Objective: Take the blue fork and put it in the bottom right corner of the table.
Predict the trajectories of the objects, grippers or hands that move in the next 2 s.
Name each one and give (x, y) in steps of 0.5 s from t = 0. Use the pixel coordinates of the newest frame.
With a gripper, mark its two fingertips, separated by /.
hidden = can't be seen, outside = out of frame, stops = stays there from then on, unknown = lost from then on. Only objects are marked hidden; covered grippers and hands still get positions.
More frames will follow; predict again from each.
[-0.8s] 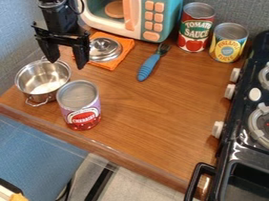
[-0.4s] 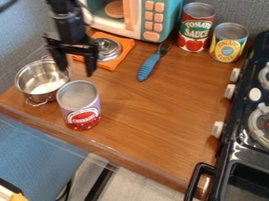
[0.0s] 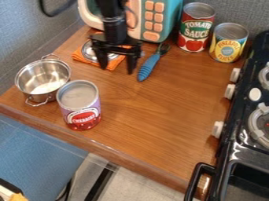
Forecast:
blue-handled fork: (153, 62) (153, 62) (151, 61) (151, 68) (160, 83)
black robot gripper: (103, 69)/(130, 74) (124, 66)/(151, 70) (134, 67)/(153, 71) (139, 76)/(153, 80) (147, 89)/(164, 94)

